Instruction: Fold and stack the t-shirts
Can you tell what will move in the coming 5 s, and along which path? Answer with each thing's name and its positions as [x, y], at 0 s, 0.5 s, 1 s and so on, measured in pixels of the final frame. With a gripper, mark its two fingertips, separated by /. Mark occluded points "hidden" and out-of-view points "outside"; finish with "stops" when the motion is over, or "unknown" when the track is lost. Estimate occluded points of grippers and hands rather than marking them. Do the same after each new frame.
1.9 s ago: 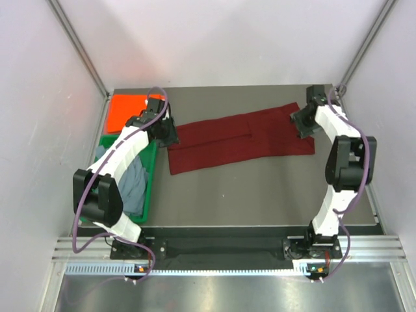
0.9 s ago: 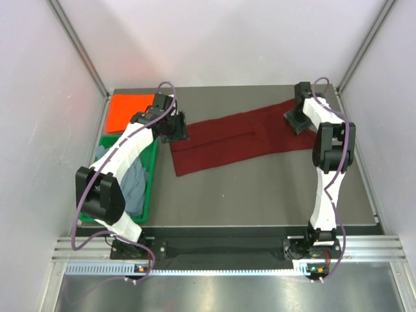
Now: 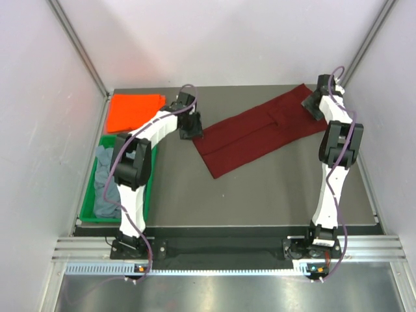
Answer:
dark red t-shirt: [261, 130] [261, 130] [261, 130] [261, 130] [259, 131] [249, 138] [243, 147] [243, 151] [242, 153] [245, 152] [249, 151]
robot's left gripper: [192, 139]/[202, 137] [188, 129]/[198, 128] [190, 134]/[197, 133] [193, 136]/[193, 136] [189, 143]/[189, 143] [182, 158]/[182, 158] [183, 178]/[183, 178] [182, 185]/[182, 185] [182, 189]/[182, 189] [188, 193]/[188, 193] [192, 192]/[195, 191]
robot's right gripper: [305, 110]/[313, 117] [305, 109]/[312, 117] [304, 109]/[312, 116] [302, 110]/[310, 118] [302, 105]/[311, 114] [300, 113]/[309, 122] [293, 120]/[302, 127] [306, 118]/[309, 121] [301, 116]/[304, 120] [300, 115]/[300, 115] [297, 102]/[297, 102]

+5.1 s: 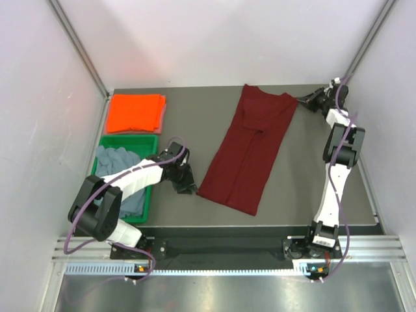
dark red t-shirt: [250, 150] [250, 150] [250, 150] [250, 150] [250, 150] [251, 150] [253, 154] [254, 156] stops
robot's left gripper: [192, 193]/[197, 191] [192, 177]/[200, 175] [192, 187]/[200, 186] [196, 193]/[201, 193] [191, 194]/[197, 193] [192, 194]/[199, 193] [196, 202]/[203, 201] [201, 208]/[207, 206] [206, 207]/[211, 206] [209, 207]/[209, 207] [211, 200]/[211, 200]
robot's right gripper: [297, 100]/[297, 100] [301, 110]/[305, 118] [266, 158]/[274, 163] [255, 195]/[262, 198] [251, 206]/[258, 210] [257, 210]/[257, 210] [267, 215]/[267, 215] [271, 220]/[271, 220] [271, 220]/[271, 220] [271, 221]/[271, 221] [274, 217]/[274, 217]

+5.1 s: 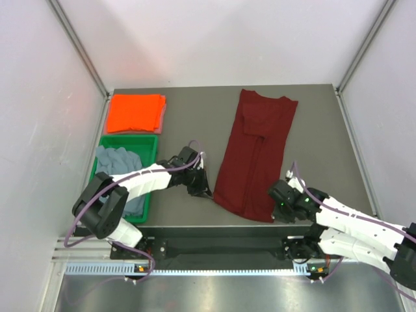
dark red t-shirt: [256, 155] [258, 147] [259, 138] [259, 133] stops
robot's left gripper: [213, 197]/[213, 197] [223, 178]/[223, 178] [227, 145]/[227, 145] [229, 129]/[229, 129] [235, 125]/[235, 125] [235, 123]/[235, 123] [234, 120]/[234, 120] [224, 119]/[227, 118] [235, 125]/[236, 124] [237, 131]/[238, 131] [239, 120]/[240, 119]
robot's right gripper: [274, 216]/[274, 216] [278, 198]/[278, 198] [284, 167]/[284, 167] [285, 147]/[285, 147] [288, 148]/[288, 148] [288, 143]/[288, 143] [286, 140]/[286, 140] [285, 133]/[289, 135] [283, 146]/[283, 146] [280, 145]/[280, 145] [283, 135]/[283, 135]

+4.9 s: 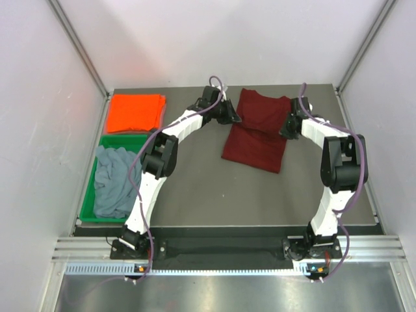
dark red t-shirt: [259, 131] [259, 131] [259, 131] [259, 131] [259, 131] [259, 131] [260, 131] [259, 133] [250, 143] [246, 150] [246, 150]
robot's left gripper: [238, 121]/[240, 121] [232, 120]/[235, 119] [228, 126]/[232, 125] [219, 148]/[224, 148] [223, 153]/[223, 153] [217, 156]/[220, 155] [222, 152]/[226, 151] [224, 163]/[224, 163] [220, 183]/[220, 183] [212, 187]/[217, 186] [214, 147]/[220, 146]
robot's right gripper: [283, 136]/[283, 136] [284, 137]/[284, 137] [284, 133]/[286, 134] [279, 140]/[285, 143] [279, 157]/[285, 160] [279, 159]/[285, 161] [279, 160]/[285, 163] [280, 159]/[287, 161] [281, 176]/[287, 178] [277, 178]/[282, 181] [271, 148]/[276, 150]

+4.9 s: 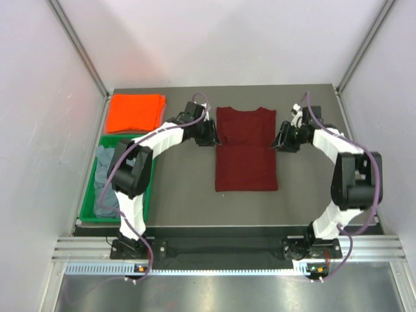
robot's left gripper: [216, 146]/[221, 144] [217, 150]/[222, 149] [218, 150]/[222, 149] [220, 148]/[223, 148] [221, 148]/[223, 147] [222, 148]/[222, 148] [222, 145]/[222, 145] [223, 144]/[223, 144] [217, 147]/[221, 147] [216, 142]/[223, 141] [213, 176]/[220, 175]
robot's right gripper: [272, 148]/[277, 150] [270, 151]/[275, 152] [275, 148]/[280, 149] [273, 145]/[277, 146] [272, 148]/[275, 149] [274, 147]/[274, 147] [277, 143]/[277, 143] [275, 144]/[280, 145] [276, 150]/[279, 151] [276, 153]/[278, 154] [267, 193]/[267, 193]

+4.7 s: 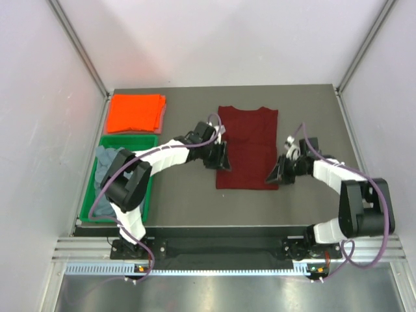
dark red t-shirt: [248, 149] [248, 149] [248, 150] [248, 150] [248, 150] [248, 150] [247, 152] [245, 154] [244, 150] [245, 141] [244, 135]
robot's left gripper: [223, 169]/[230, 168] [209, 175]/[217, 174] [215, 191]/[222, 191] [211, 188]/[220, 187] [216, 188]/[222, 186] [220, 187]/[220, 187] [215, 189]/[215, 189] [214, 194]/[214, 194] [215, 181]/[215, 181] [217, 149]/[217, 149] [217, 122]/[217, 122]
robot's right gripper: [266, 180]/[267, 181] [269, 185]/[270, 185] [274, 184]/[276, 184] [279, 178]/[287, 183] [275, 187]/[282, 192] [279, 190]/[279, 190] [282, 190]/[282, 190] [280, 191]/[280, 191] [282, 180]/[282, 180] [284, 152]/[284, 152] [276, 125]/[276, 125]

